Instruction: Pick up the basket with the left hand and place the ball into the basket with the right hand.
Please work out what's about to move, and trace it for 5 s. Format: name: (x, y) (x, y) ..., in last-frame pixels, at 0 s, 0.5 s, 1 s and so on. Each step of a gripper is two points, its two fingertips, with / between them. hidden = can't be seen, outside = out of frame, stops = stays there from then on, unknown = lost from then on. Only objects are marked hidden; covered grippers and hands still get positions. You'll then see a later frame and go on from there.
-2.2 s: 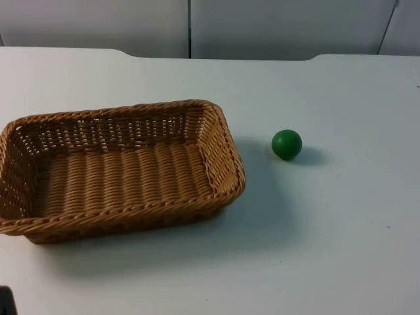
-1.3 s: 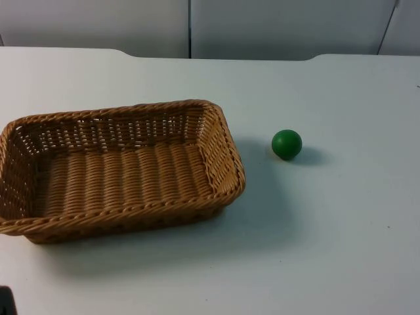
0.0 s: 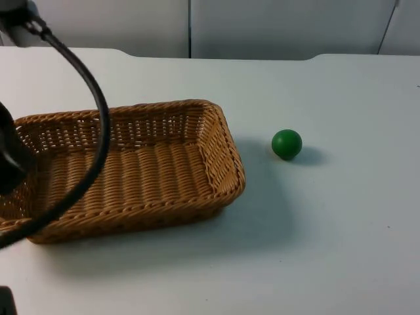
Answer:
brown wicker basket: (120, 170) (120, 170) (120, 170) (120, 170) (120, 170) (120, 170) (121, 170) (123, 167) (121, 153) (119, 137) (125, 121)
robot's left gripper: (29, 163)/(29, 163) (81, 128)/(81, 128) outside outside outside/(28, 181) outside/(22, 160) outside/(28, 170) (12, 189)/(27, 188) (2, 145)/(13, 142) (5, 155)/(14, 149) (9, 150)/(17, 144)

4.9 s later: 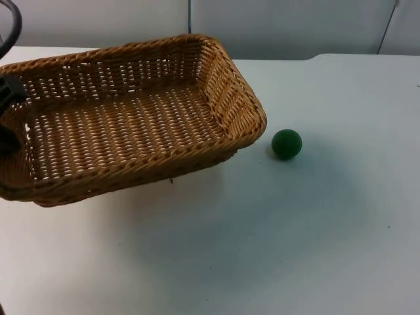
robot's right gripper: outside outside outside outside outside outside (320, 99)/(359, 93) (273, 130)/(308, 122) (270, 140)/(303, 132) (269, 140)/(302, 132) (268, 149)/(296, 144)

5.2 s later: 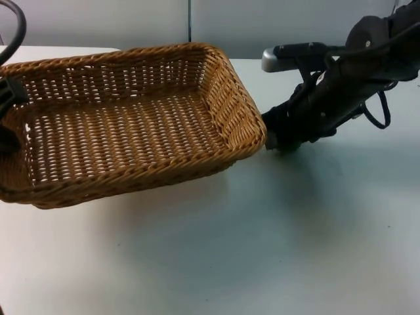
brown wicker basket: (125, 125) (125, 125) (125, 125) (125, 126) (125, 127) (125, 128) (125, 128) (133, 123) (148, 124) (169, 159) (173, 167)
green ball: (287, 140) (214, 115) (142, 90) (124, 111) (120, 143) (120, 160) (119, 163) (124, 161) (138, 165) (156, 193) (159, 200)
robot's left gripper: (9, 150)/(18, 144) (10, 150)/(18, 144) (10, 150)/(18, 144) (10, 150)/(18, 144) (10, 150)/(18, 144) (10, 149)/(18, 144) (10, 149)/(18, 144) (10, 149)/(18, 144) (43, 131)/(51, 127) (79, 164)/(88, 161) (59, 157)/(104, 144)
robot's right gripper: (268, 145)/(290, 141) outside (94, 56)/(121, 53) (102, 115)/(126, 108) (101, 114)/(129, 106) (122, 95)/(125, 94) outside outside outside stops

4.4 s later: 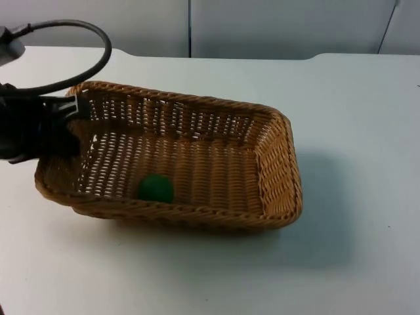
brown wicker basket: (169, 157) (172, 165) (176, 173) (178, 176) stops
green ball: (156, 192) (159, 199) (162, 206) stops
robot's left gripper: (76, 156)/(83, 154) (64, 163)/(108, 149) (49, 54)/(58, 52) outside outside outside outside outside outside outside outside

